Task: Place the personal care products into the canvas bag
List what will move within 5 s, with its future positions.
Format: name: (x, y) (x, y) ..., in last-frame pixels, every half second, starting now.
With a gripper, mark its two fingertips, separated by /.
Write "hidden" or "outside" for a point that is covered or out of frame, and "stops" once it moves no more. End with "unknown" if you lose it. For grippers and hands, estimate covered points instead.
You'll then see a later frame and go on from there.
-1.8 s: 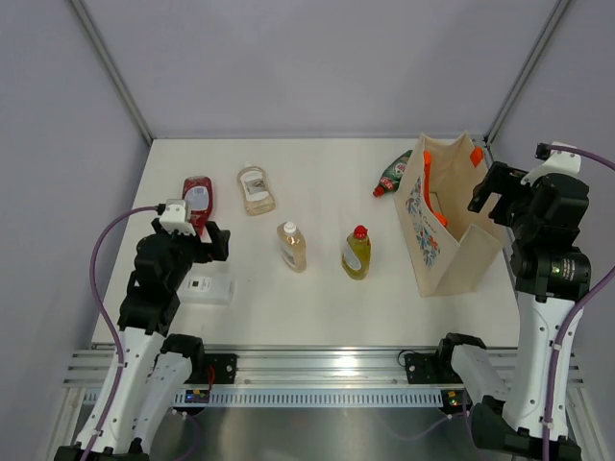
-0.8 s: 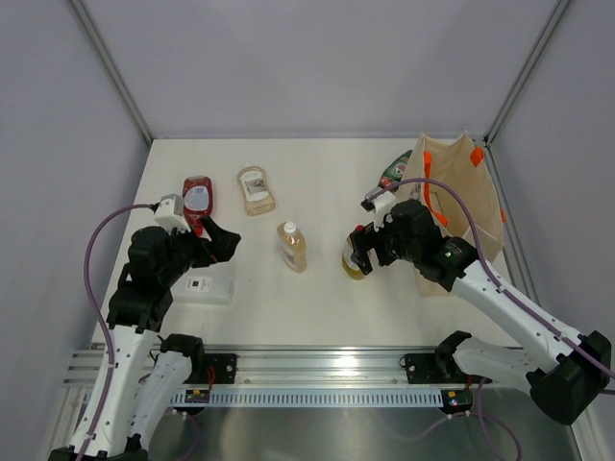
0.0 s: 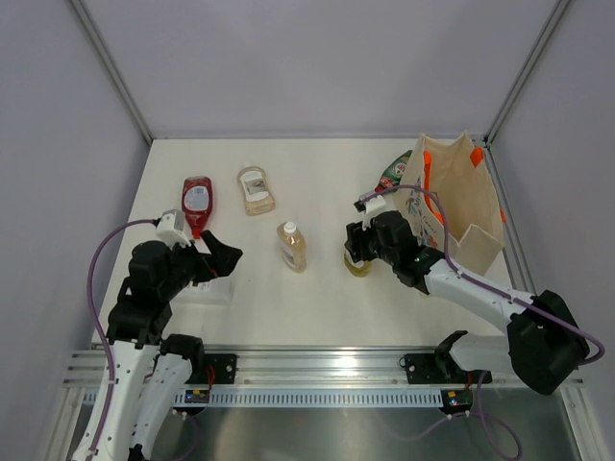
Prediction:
yellow bottle with red cap: (358, 253) (382, 211) (439, 196) (474, 194) (460, 218) (457, 226) (454, 225) (452, 225) hidden hidden hidden
amber soap bottle with white cap: (292, 247) (292, 247) (292, 247) (292, 247) (292, 247) (292, 247) hidden hidden (320, 267) (326, 263) (330, 256)
robot's left gripper: (213, 255)/(240, 250) (218, 259)/(244, 255) (228, 256)/(252, 250) (234, 257)/(256, 251) (250, 264)/(276, 259) (275, 267)/(312, 264) (276, 245)/(309, 241) (288, 231)/(306, 229) (315, 251)/(330, 259) (327, 257)/(335, 270) (330, 239)/(339, 251)
robot's right gripper: (347, 244)/(363, 236) (367, 200)/(382, 193) (472, 120)/(492, 118) (461, 174)/(479, 176) (452, 191)/(481, 189) (444, 194)/(475, 183) (417, 236)/(440, 218) (409, 248)/(430, 225) (399, 260)/(406, 232) (352, 281)/(355, 253) (331, 286)/(328, 261)

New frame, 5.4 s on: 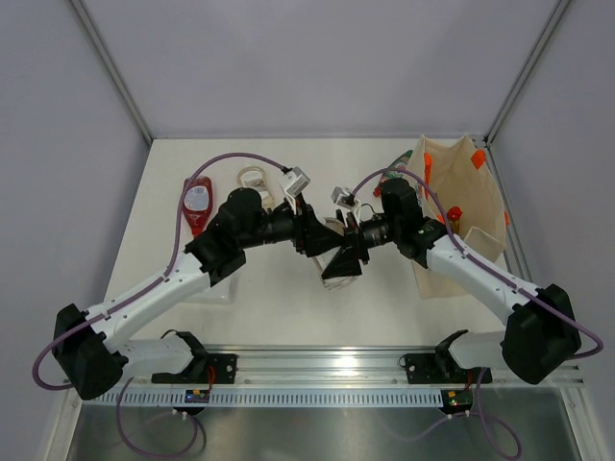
yellow bottle with red cap: (452, 225) (452, 225) (450, 222) (446, 219) (441, 212) (441, 212) (441, 212) hidden hidden hidden hidden
amber soap bottle with white cap: (333, 252) (340, 248) (380, 226) (438, 201) (460, 199) (459, 223) (457, 246) hidden hidden hidden hidden
white rectangular bottle: (202, 289) (202, 289) (202, 289) (202, 289) (202, 289) (202, 289) (202, 288) (205, 279) (205, 270) (211, 266) (258, 257)
robot's left gripper: (337, 227)/(346, 238) (316, 203)/(335, 220) (256, 202)/(288, 212) (204, 266)/(233, 250) (203, 294)/(231, 270) (204, 304)/(228, 276) (196, 305)/(214, 276) (205, 293)/(220, 265) (199, 282)/(214, 254) (205, 277)/(221, 258) (267, 258)/(280, 247)
robot's right gripper: (322, 276)/(318, 260) (329, 274)/(326, 262) (366, 199)/(372, 188) (451, 174)/(471, 172) (438, 218)/(454, 214) (443, 197)/(476, 186) (434, 197)/(466, 174) (402, 246)/(420, 220) (397, 247)/(415, 221) (378, 251)/(386, 228) (337, 245)/(346, 236)

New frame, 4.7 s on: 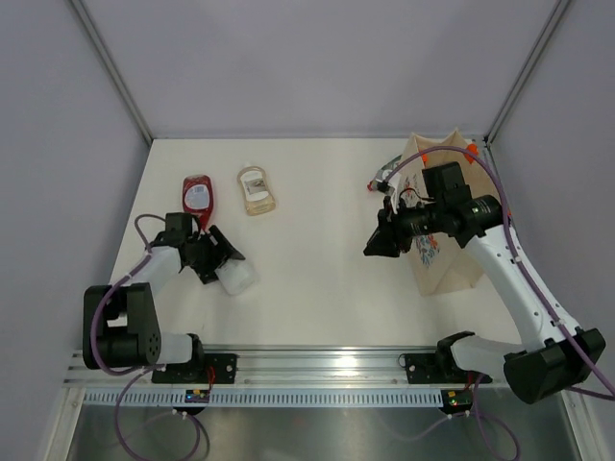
white rectangular bottle: (229, 269) (279, 249) (306, 245) (316, 244) (320, 239) (331, 239) (334, 235) (332, 228) (335, 211) (344, 196) (359, 179)
robot's left gripper: (227, 273)/(243, 257) (291, 249)/(301, 243) (307, 255)/(317, 252) (316, 250)/(327, 248) (321, 244)/(332, 241) (326, 239)/(339, 235) (330, 235)/(342, 232) (327, 233)/(340, 233) (327, 235)/(340, 236) (328, 221)/(342, 224) (325, 219)/(340, 221)
robot's right gripper: (364, 252)/(367, 244) (319, 225)/(337, 220) (294, 222)/(317, 220) (293, 226)/(314, 224) (300, 219)/(319, 218) (310, 214)/(321, 218) (317, 206)/(326, 212) (324, 196)/(331, 204) (330, 180)/(336, 188) (339, 163)/(343, 173) (366, 144)/(368, 154)

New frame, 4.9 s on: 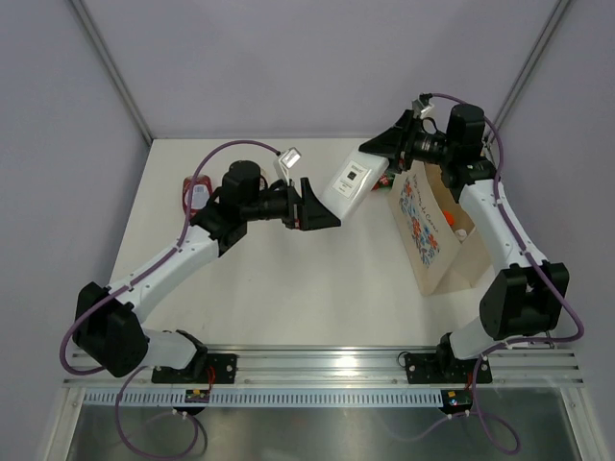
white rectangular bottle: (355, 181) (397, 163) (452, 155) (469, 166) (449, 202) (438, 220) (437, 221) (437, 221) (437, 221) hidden (437, 221)
amber soap bottle with white cap: (256, 189) (256, 189) (256, 189) (256, 189) (256, 189) (256, 189) (256, 189) (257, 190) (275, 220) (317, 275) (340, 301)
robot's left gripper: (325, 218)/(340, 221) (324, 215)/(339, 217) (289, 222)/(305, 223) (252, 232)/(273, 231) (231, 237)/(256, 225) (228, 208)/(256, 199) (238, 192)/(266, 185) (246, 200)/(271, 195) (258, 217)/(282, 211) (292, 232)/(306, 231) (262, 248)/(285, 248)
robot's right gripper: (360, 148)/(363, 158) (399, 133)/(399, 143) (485, 123)/(483, 136) (495, 134)/(502, 146) (452, 170)/(474, 168) (448, 167)/(477, 150) (420, 213)/(438, 194) (417, 216)/(433, 196) (415, 218)/(425, 188) (341, 256)/(346, 233) (343, 306)/(333, 275)

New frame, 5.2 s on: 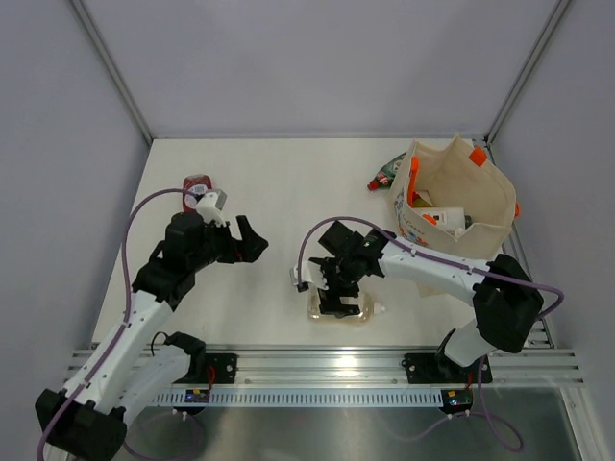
amber soap bottle with white cap: (344, 305) (346, 303) (347, 297) (344, 256) (411, 142) (449, 194) (411, 204) stops
robot's left gripper: (238, 241)/(267, 242) (209, 252)/(241, 249) (203, 255)/(235, 249) (204, 256)/(236, 249) (207, 256)/(238, 248) (207, 253)/(239, 243) (261, 222)/(289, 221) (351, 173)/(371, 179) (358, 176)/(380, 176) (357, 186)/(376, 183) (290, 171)/(319, 171)
robot's right gripper: (338, 316)/(330, 285) (337, 321)/(337, 289) (336, 313)/(340, 287) (331, 260)/(342, 247) (385, 145)/(402, 133) (429, 190)/(456, 181) (438, 176)/(472, 161) (409, 223)/(431, 201) (407, 221)/(427, 203) (410, 213)/(429, 199) (356, 145)/(384, 134)

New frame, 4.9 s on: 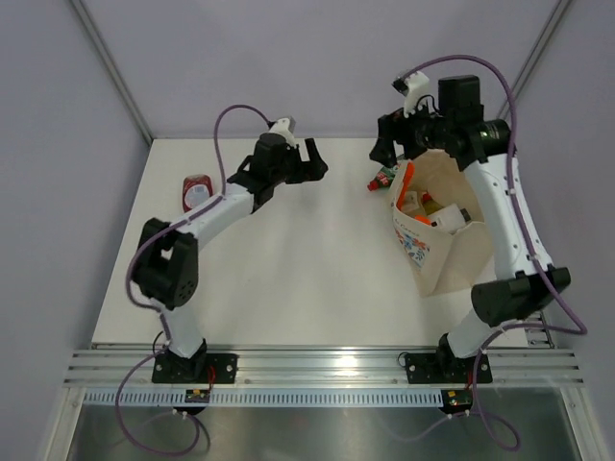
green dish soap bottle: (390, 172) (390, 172) (390, 173) (390, 174) (386, 175) (372, 184) (343, 213) (326, 230) (323, 233) (327, 234) (337, 234)
robot's left gripper: (300, 171)/(327, 168) (255, 224)/(286, 226) (242, 237)/(273, 238) (242, 240)/(273, 240) (241, 240)/(272, 239) (238, 239)/(268, 239) (231, 241)/(262, 240) (253, 250)/(280, 253) (291, 231)/(318, 235) (307, 232)/(332, 239) (323, 237)/(346, 248)
robot's right gripper: (371, 156)/(397, 141) (348, 161)/(377, 160) (365, 166)/(391, 173) (372, 167)/(395, 177) (377, 169)/(388, 176) (364, 179)/(371, 183) (328, 210)/(335, 212) (310, 229)/(326, 228) (337, 164)/(363, 143) (369, 189)/(388, 160) (384, 192)/(403, 164)

